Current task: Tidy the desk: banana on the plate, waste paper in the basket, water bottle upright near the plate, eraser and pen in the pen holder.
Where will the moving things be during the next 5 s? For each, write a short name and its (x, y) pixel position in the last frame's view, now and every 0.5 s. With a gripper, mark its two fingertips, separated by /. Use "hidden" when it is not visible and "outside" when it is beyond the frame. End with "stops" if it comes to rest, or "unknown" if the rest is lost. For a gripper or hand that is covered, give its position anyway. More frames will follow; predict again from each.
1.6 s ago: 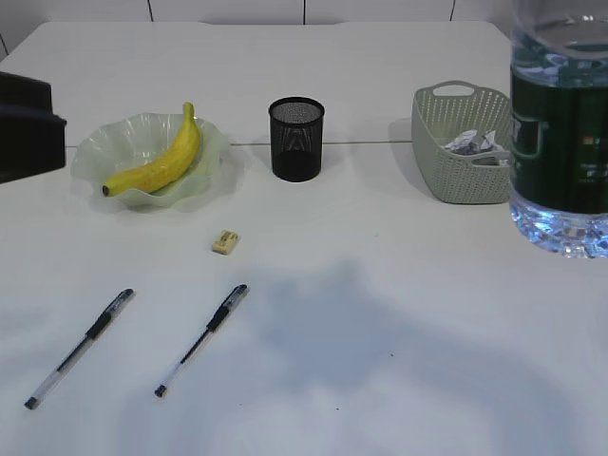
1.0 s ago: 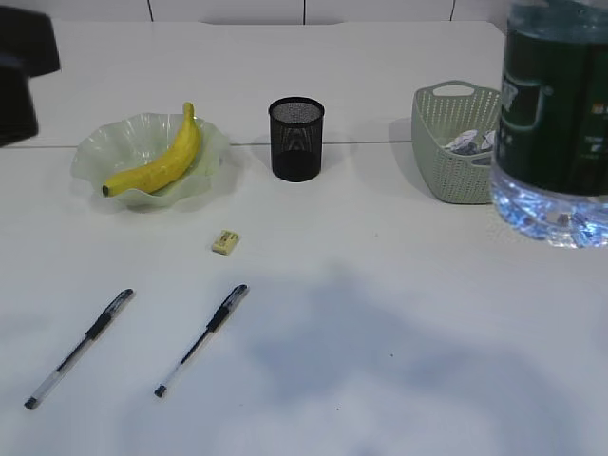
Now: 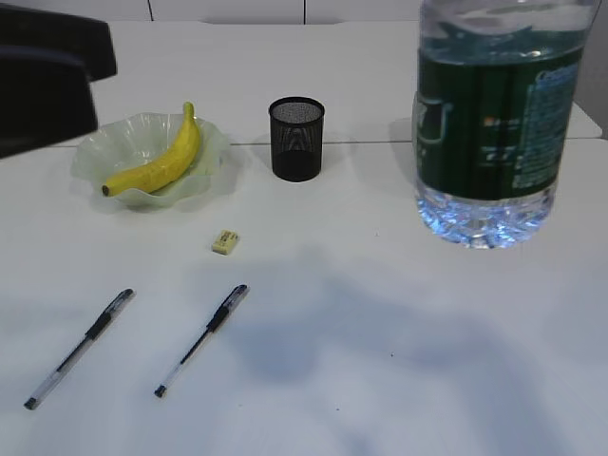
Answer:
clear water bottle with green label: (498, 100) (378, 121) (268, 135) (219, 126) (206, 122) (193, 118) (185, 116) (184, 115) (182, 121) (176, 118) (166, 109)
robot's left gripper: (109, 50)/(86, 84) (199, 91)/(197, 138) (214, 72)/(220, 118) (214, 67)/(224, 122) (214, 49)/(224, 104) (211, 28)/(225, 79) (211, 32)/(223, 72) (212, 33)/(223, 70) (213, 47)/(224, 88) (209, 47)/(223, 85) (186, 45)/(211, 76)

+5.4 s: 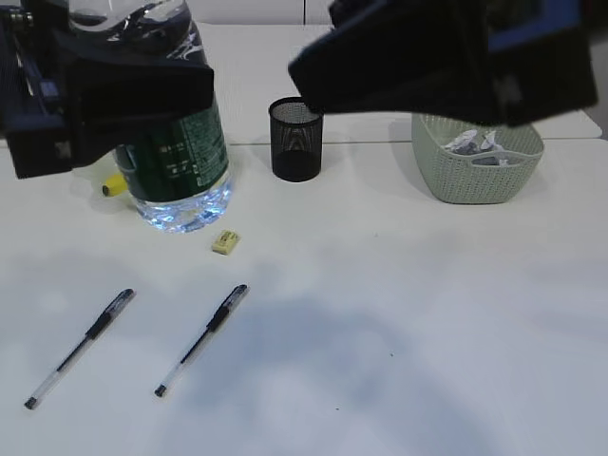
clear water bottle with green label: (155, 105) (132, 99) (81, 93) (38, 97) (12, 110) (3, 131) (9, 165) (11, 205) (12, 208) (13, 211) (18, 212)
robot's left gripper: (169, 42)/(199, 70) (138, 42)/(174, 66) (87, 42)/(129, 62) (21, 45)/(70, 62) outside/(42, 106) outside/(29, 129) outside/(37, 169) (2, 186)/(43, 205) outside/(39, 199) (2, 202)/(46, 207) (6, 190)/(46, 195)
robot's right gripper: (316, 78)/(346, 30) (437, 160)/(471, 123) (524, 183)/(568, 149) (559, 166)/(606, 131) (590, 193)/outside (592, 191)/outside (592, 211)/outside (600, 238)/outside stops

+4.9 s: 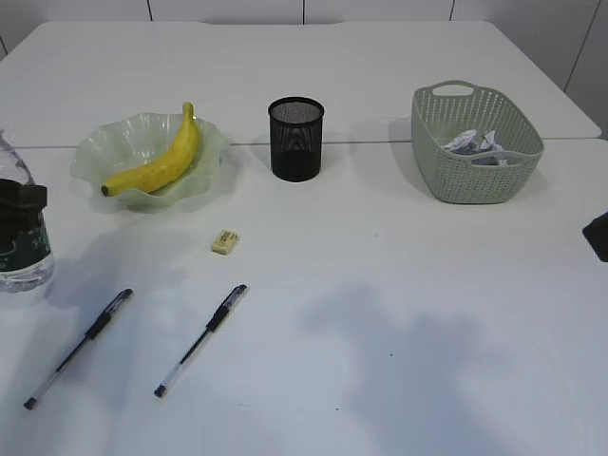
clear water bottle with green label: (13, 213) (33, 210) (53, 207) (58, 212) (63, 218) (67, 223) stops
robot's left gripper: outside/(37, 194) (25, 197)/(61, 203) (49, 191)/(82, 200) (61, 192)/(93, 203) (59, 196)/(94, 206) (52, 201)/(96, 214) (39, 232)/(86, 242) (18, 245)/(68, 254) outside/(51, 256) outside/(23, 246) outside
robot's right gripper: (602, 240)/outside (606, 245)/outside outside outside outside outside outside outside outside outside outside

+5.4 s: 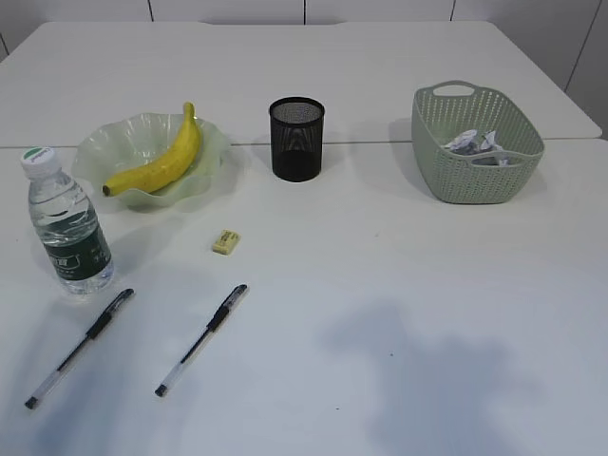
robot's left gripper: outside outside outside outside outside/(12, 279) outside outside outside outside outside outside

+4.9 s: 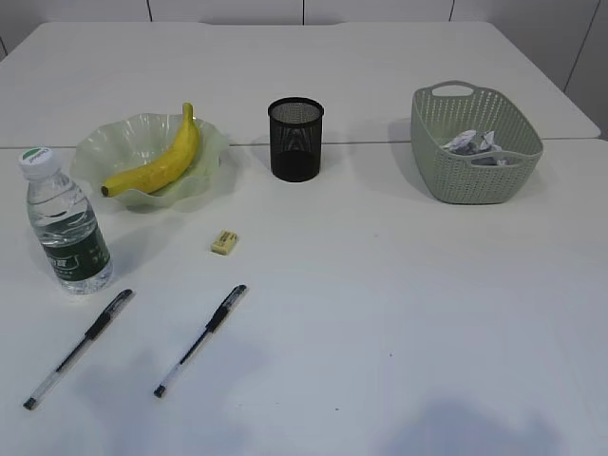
robot's right gripper: outside (521, 303)/(557, 268) (419, 257)/(461, 215) (337, 259)/(374, 219) (278, 238)/(311, 202) (241, 220)/(273, 188) (221, 226)/(252, 196) (204, 230)/(233, 201) (195, 242)/(222, 213) (197, 253)/(222, 223) (201, 266)/(225, 236)

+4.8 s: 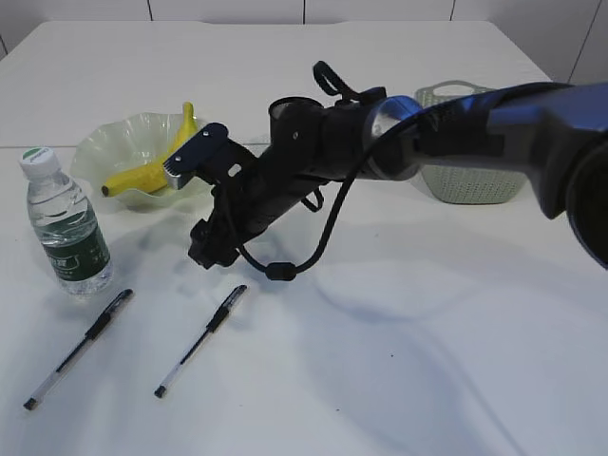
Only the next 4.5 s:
robot's left gripper: outside outside outside outside outside outside outside outside/(31, 243) (87, 228)/(123, 237) (143, 220)/(175, 235)
robot's right gripper: (197, 253)/(222, 223) (203, 262)/(226, 232) (204, 256)/(226, 226) (193, 270)/(215, 238) (190, 242)/(214, 210) (225, 228)/(253, 199) (293, 169)/(325, 138) (349, 114)/(386, 85) (430, 187)/(467, 152) (470, 276)/(505, 236)

